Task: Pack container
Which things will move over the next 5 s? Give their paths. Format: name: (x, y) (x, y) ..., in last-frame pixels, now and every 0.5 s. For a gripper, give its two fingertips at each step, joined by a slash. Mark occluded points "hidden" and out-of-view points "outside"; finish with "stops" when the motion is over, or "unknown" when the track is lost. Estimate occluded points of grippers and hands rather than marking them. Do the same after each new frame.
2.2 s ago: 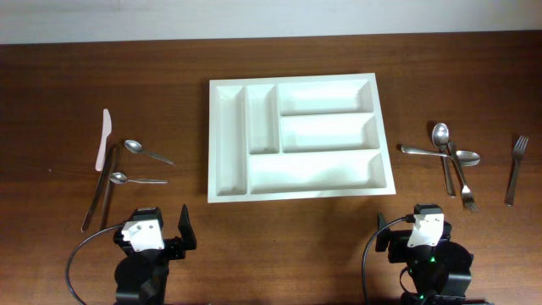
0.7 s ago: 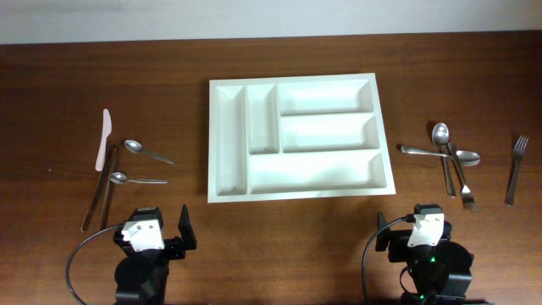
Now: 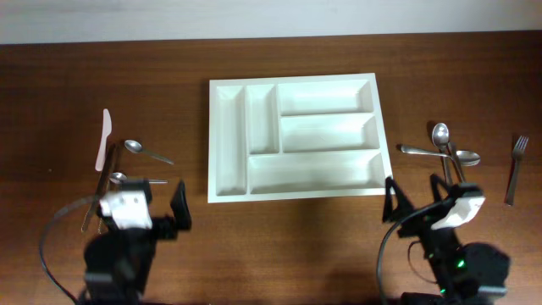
metal fork: (463, 180) (463, 180) (463, 180) (463, 180) (463, 180) (465, 179) (471, 175) hidden hidden (328, 104) (327, 106)
large metal spoon: (445, 154) (445, 154) (445, 154) (445, 154) (445, 154) (446, 155) (453, 162) stops
robot's left gripper: (131, 184)/(180, 181) (115, 110)/(165, 109) (86, 111)/(134, 104) stops
robot's right gripper: (389, 178)/(430, 176) (411, 119)/(458, 126) (464, 134)/(504, 153) (462, 160)/(485, 166) (457, 170)/(476, 175) (458, 176)/(467, 178) (472, 167)/(472, 167) (389, 90)/(389, 90) (327, 89)/(327, 88) (333, 102)/(344, 87) (510, 108)/(536, 121)

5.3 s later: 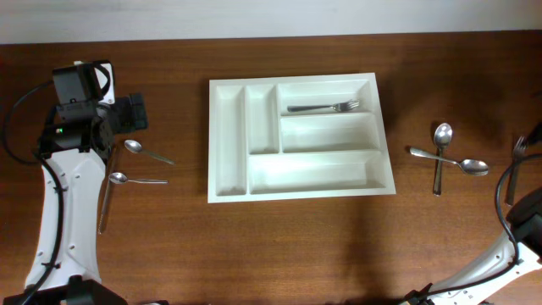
metal fork: (516, 168) (516, 168) (516, 168) (513, 168) (450, 120) (387, 86) (327, 104) stops
robot's right gripper: (521, 144)/outside (505, 157)/(528, 170) (505, 162)/(527, 173) (514, 170)/(514, 170) (501, 122)/(502, 122) (350, 85)/(350, 85) (325, 100)/(325, 91) (365, 86)/(379, 79) (492, 124)/(508, 144) (458, 153)/(466, 171) (454, 166)/(455, 168)

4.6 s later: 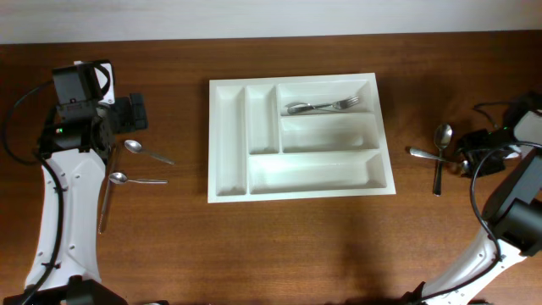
large metal spoon: (453, 162) (452, 167) (454, 140) (414, 101) (349, 114) (340, 125) (334, 134) (322, 138) stops
robot's right gripper: (453, 157)/(461, 175) (454, 167)/(454, 167) (469, 153)/(469, 153) (389, 86)/(389, 86) (332, 112)/(332, 112) (331, 122)/(331, 122) (323, 142)/(327, 118) (389, 82)/(423, 76) (439, 130)/(464, 144) (432, 154)/(448, 162) (440, 161)/(440, 161)

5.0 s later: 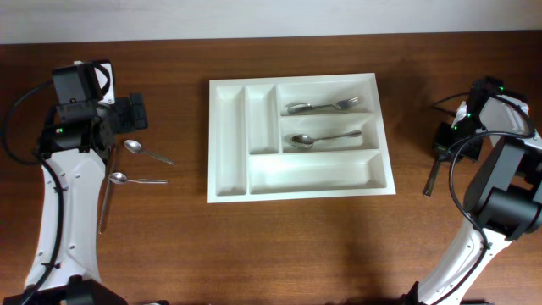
large metal spoon: (439, 159) (417, 128) (353, 117) (329, 131) (324, 135) stops
robot's left gripper: (88, 113)/(135, 106) (88, 113)/(135, 106) (88, 113)/(135, 106) (88, 113)/(135, 106) (88, 113)/(135, 106) (88, 113)/(135, 106) (101, 122)/(147, 117) (90, 164)/(134, 159) (77, 183)/(102, 181) (79, 180)/(105, 180) (92, 182)/(98, 182)
robot's right gripper: (440, 160)/(440, 160) (432, 96)/(432, 96) (335, 123)/(335, 123) (328, 140)/(326, 122) (345, 84)/(380, 56) (468, 83)/(512, 102) (491, 87)/(533, 113) stops

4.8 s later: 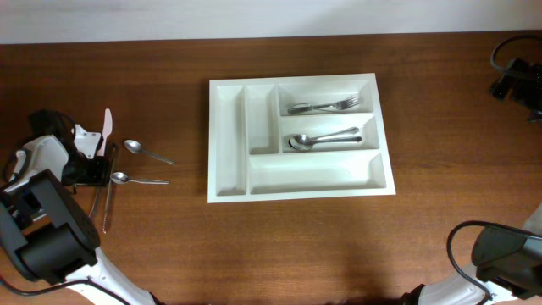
metal tongs: (104, 188) (104, 191) (181, 172) (257, 152) (293, 173) (301, 178) stops
pale pink plastic knife: (104, 139) (95, 139) (95, 139) (95, 139) (95, 139) (95, 139) (95, 139) (95, 139) (95, 139) (101, 141) (105, 152)
small metal teaspoon: (136, 180) (136, 180) (143, 180) (149, 180) stops
robot's left gripper: (82, 181)/(105, 182) (101, 185)/(101, 185) (161, 107)/(161, 107) (255, 125)/(255, 125) (305, 176)/(305, 176) (299, 136)/(305, 173) (168, 95)/(206, 110) (90, 139)/(119, 136) (82, 128)/(108, 134) (91, 143)/(111, 149) (103, 153)/(104, 154)

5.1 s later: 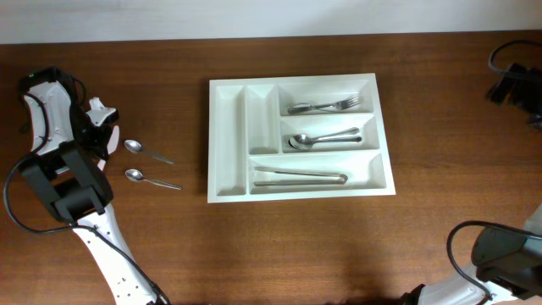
pale pink plastic knife: (106, 155) (150, 105) (217, 94) (266, 115) (263, 125) stops
robot's left gripper: (105, 158)/(107, 158) (115, 104)/(117, 104) (239, 89)/(241, 89) (261, 106)/(264, 106) (224, 94)/(237, 93) (119, 111)/(145, 102) (78, 108)/(116, 96) (98, 139)/(122, 127) (125, 151)/(144, 143) (131, 149)/(140, 145) (141, 151)/(141, 151)

